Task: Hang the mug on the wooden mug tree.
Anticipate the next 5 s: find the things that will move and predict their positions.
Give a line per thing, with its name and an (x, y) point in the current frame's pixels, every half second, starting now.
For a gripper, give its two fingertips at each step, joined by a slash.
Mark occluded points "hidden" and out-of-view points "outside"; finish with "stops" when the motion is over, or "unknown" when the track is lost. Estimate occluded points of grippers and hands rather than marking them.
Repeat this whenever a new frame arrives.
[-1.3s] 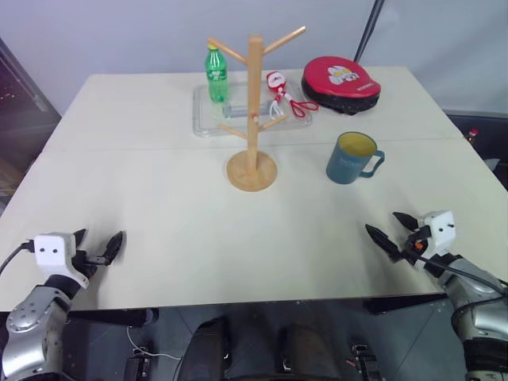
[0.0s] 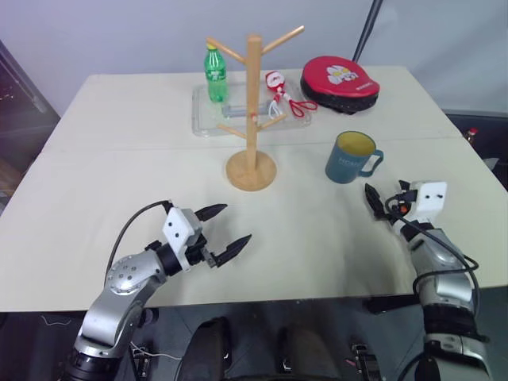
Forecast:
teal mug with yellow interior: (352, 158) (350, 156) (344, 152) (341, 151) (338, 150) (322, 161) (287, 171) (258, 156) (239, 144) (238, 141) (244, 143)
left gripper: (228, 205)/(252, 234) (234, 203)/(257, 234) (235, 203)/(259, 234) (236, 201)/(259, 232) (236, 200)/(259, 232) (224, 195)/(248, 225) (209, 185)/(234, 213) (189, 174)/(214, 204) (178, 164)/(202, 195) (181, 155)/(204, 189) (182, 151)/(205, 185)
right gripper: (366, 183)/(398, 180) (361, 168)/(394, 166) (356, 161)/(388, 159) (355, 156)/(385, 155) (352, 155)/(366, 155) (339, 156)/(346, 154) (309, 152)/(312, 146) (279, 138)/(283, 130) (258, 126)/(264, 117) (253, 124)/(258, 116) (249, 123)/(255, 116)

